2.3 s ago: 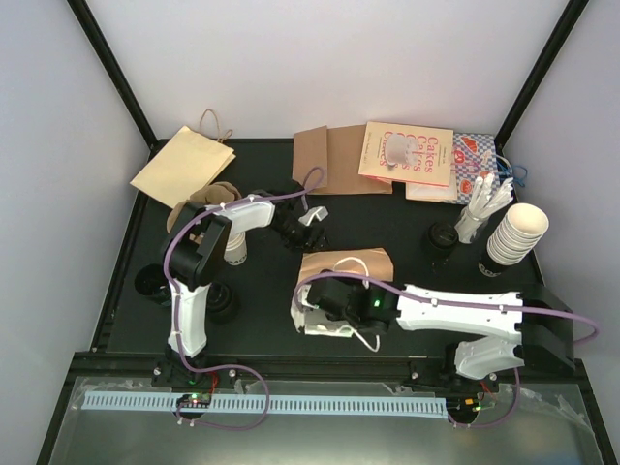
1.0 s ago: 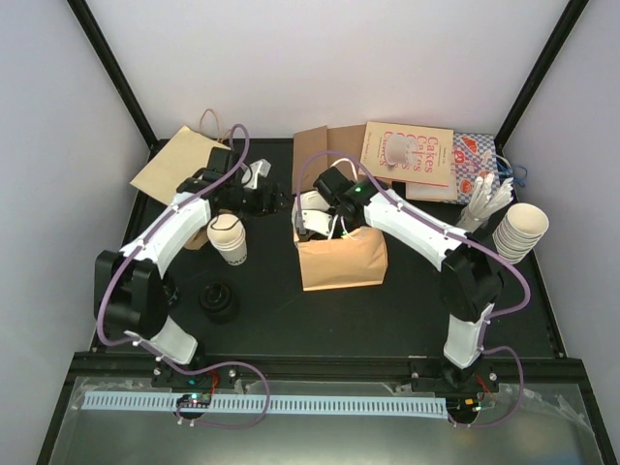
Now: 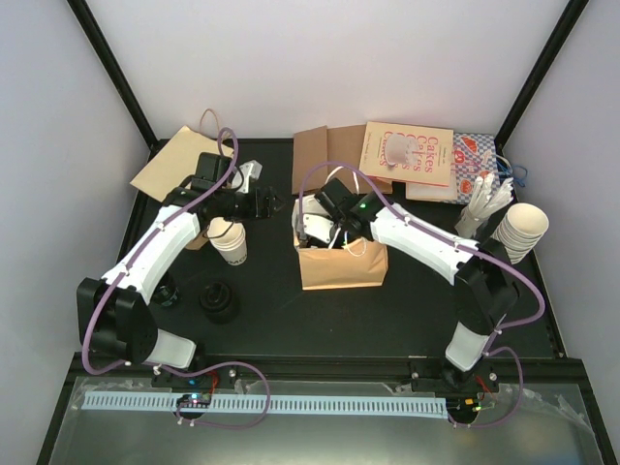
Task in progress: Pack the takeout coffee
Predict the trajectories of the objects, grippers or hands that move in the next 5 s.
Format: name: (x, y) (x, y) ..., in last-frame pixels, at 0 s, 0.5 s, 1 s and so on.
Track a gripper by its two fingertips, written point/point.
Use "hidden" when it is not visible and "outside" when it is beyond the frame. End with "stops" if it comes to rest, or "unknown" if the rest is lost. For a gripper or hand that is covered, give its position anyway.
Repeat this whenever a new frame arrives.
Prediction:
brown paper bag with white handles: (340, 243) (340, 243) (340, 243) (340, 243) (338, 245) (337, 246) (335, 247) (333, 247) (326, 242) (315, 225) (308, 210)
robot's left gripper: (263, 210)/(287, 206) (262, 213)/(286, 208) (262, 212)/(285, 209) (272, 195)/(292, 195) (275, 199)/(294, 200) (279, 199)/(296, 201) (296, 209)/(306, 211) (296, 210)/(296, 210) (288, 206)/(288, 206) (276, 181)/(276, 181) (245, 159)/(272, 159)
robot's right gripper: (324, 261)/(330, 238) (324, 257)/(330, 235) (324, 261)/(330, 238) (324, 261)/(330, 238) (325, 263)/(334, 229) (325, 256)/(335, 220) (326, 251)/(338, 216) (323, 226)/(344, 191) (331, 190)/(366, 160) (384, 193)/(431, 183) (394, 221)/(439, 217)

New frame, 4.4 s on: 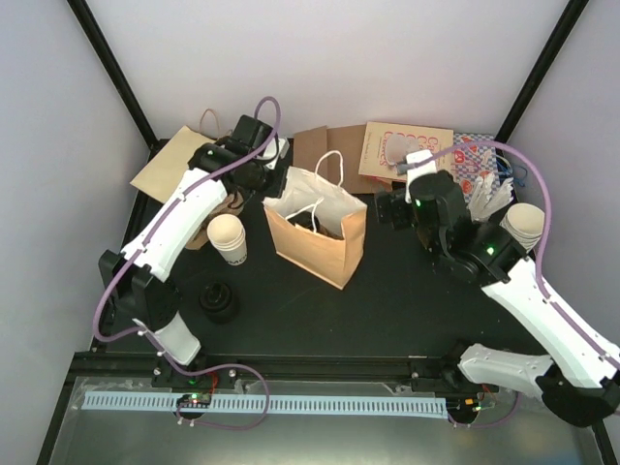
brown paper bag with white handles: (316, 227) (309, 212) (302, 197) stops
black paper cup: (520, 229) (520, 229) (520, 229) (520, 229) hidden hidden hidden hidden hidden hidden (506, 214)
robot's left gripper: (279, 186)/(279, 186) (246, 159)/(271, 160) (216, 199)/(250, 202) (233, 244)/(260, 249) (237, 246)/(264, 253) stops
robot's right gripper: (380, 188)/(427, 176) (393, 218)/(438, 214) (406, 234)/(450, 234) (427, 232)/(469, 237) (505, 207)/(518, 215) (500, 202)/(511, 209) (505, 207)/(515, 213) (508, 208)/(514, 212) (508, 209)/(511, 211) (515, 207)/(516, 208) (541, 187)/(542, 187)

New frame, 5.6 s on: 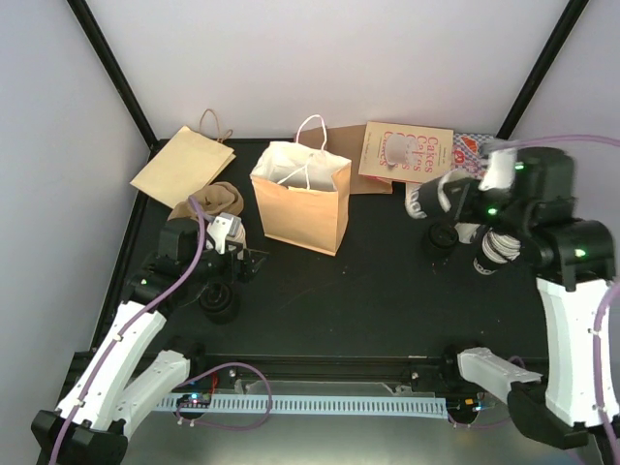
black paper cup: (436, 197) (368, 269) (360, 271) (353, 272) (347, 273) stops
robot's right gripper: (445, 187)/(445, 187) (365, 260)/(365, 260) (337, 268)/(338, 268) (331, 274)/(339, 269) (332, 263)/(348, 255) (395, 233)/(435, 233) (423, 229)/(454, 240) (444, 229)/(458, 237) (449, 238)/(460, 245) (451, 235)/(461, 242) (457, 237)/(457, 237)

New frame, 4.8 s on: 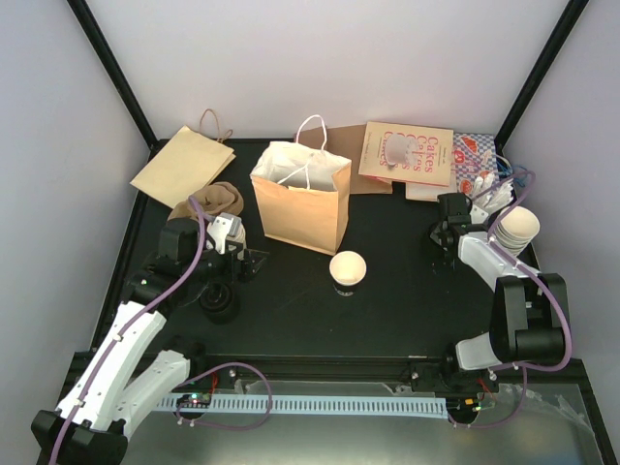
black cup lid: (443, 235) (436, 235) (432, 235) (431, 235) (431, 234) (430, 232) (429, 232) (426, 233) stops
stack of black lids: (440, 243) (434, 242) (430, 242) (428, 241) (428, 240) (427, 239) (426, 239) (424, 239) stops
robot's right gripper: (455, 236)/(458, 238) (455, 237)/(455, 238) (446, 235)/(457, 242) (444, 229)/(458, 237) (447, 227)/(457, 234) (442, 229)/(449, 233) (442, 231)/(444, 232) (437, 232)/(438, 232) stops

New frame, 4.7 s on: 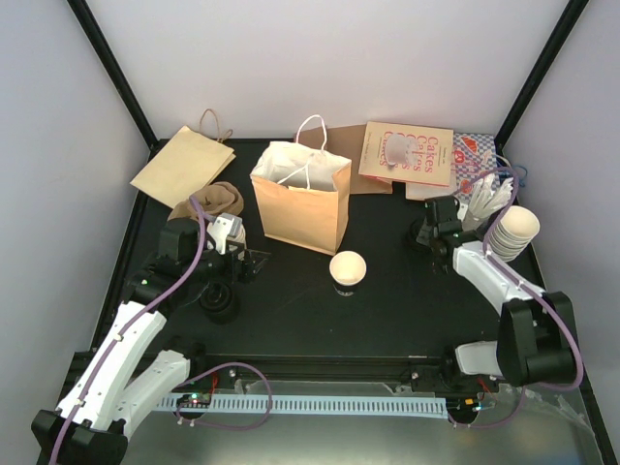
black paper cup: (347, 273) (347, 273) (347, 273) (347, 273) (347, 273) (347, 273) (345, 272) (342, 271) (340, 270) (337, 267) (335, 266)
black cup lid: (422, 232) (422, 231) (422, 228) (414, 226) (373, 248) (353, 269) (347, 268) (343, 265) (341, 264) (337, 261) (335, 259)
robot's left gripper: (244, 247)/(270, 257) (244, 247)/(270, 257) (244, 247)/(270, 257) (244, 247)/(270, 257) (254, 251)/(277, 262) (280, 259)/(304, 268) (294, 251)/(315, 256) (305, 254)/(324, 257) (310, 254)/(327, 257) (314, 259)/(331, 261) (323, 257)/(339, 258)
robot's right gripper: (437, 231)/(439, 231) (436, 226)/(437, 227) (438, 227)/(439, 228) (432, 224)/(434, 225) (386, 244)/(387, 244) (367, 262)/(368, 262) (360, 258)/(361, 258) (356, 256)/(358, 255) (355, 255)/(356, 254) (349, 252)/(351, 252) (346, 250)/(348, 250)

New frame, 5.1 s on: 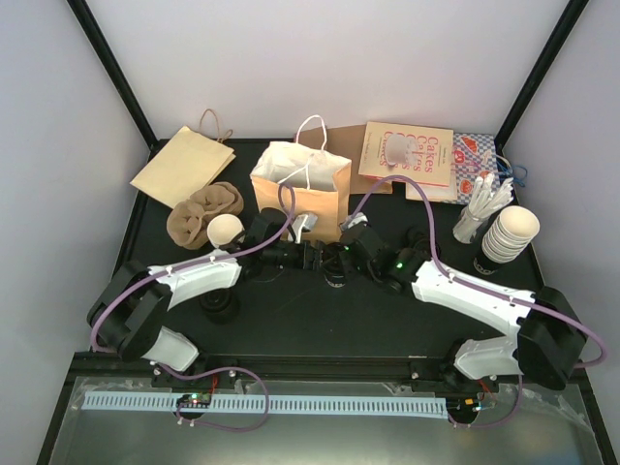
black paper cup: (335, 265) (337, 265) (338, 265) (337, 265) (335, 265) (334, 265) (332, 267) (331, 270) (329, 274) (326, 279) (324, 286)
black cup lid: (335, 259) (337, 259) (338, 258) (337, 258) (335, 258) (334, 258) (332, 259) (331, 263) (329, 268) (326, 274) (324, 281)
robot's left gripper: (324, 256)/(339, 257) (321, 258)/(338, 259) (321, 258)/(338, 259) (321, 258)/(338, 259) (321, 258)/(336, 258) (312, 258)/(327, 258) (307, 257)/(318, 256) (306, 261)/(316, 260) (304, 269)/(313, 268) (298, 272)/(311, 272) (300, 275)/(315, 277)
robot's right gripper: (348, 250)/(349, 249) (355, 248)/(357, 248) (351, 249)/(352, 248) (350, 250)/(352, 250) (350, 249)/(351, 248) (346, 249)/(347, 248) (343, 251)/(345, 251) (341, 255)/(342, 255) (338, 262)/(339, 261) (336, 264)/(337, 264) (332, 271)/(333, 270)

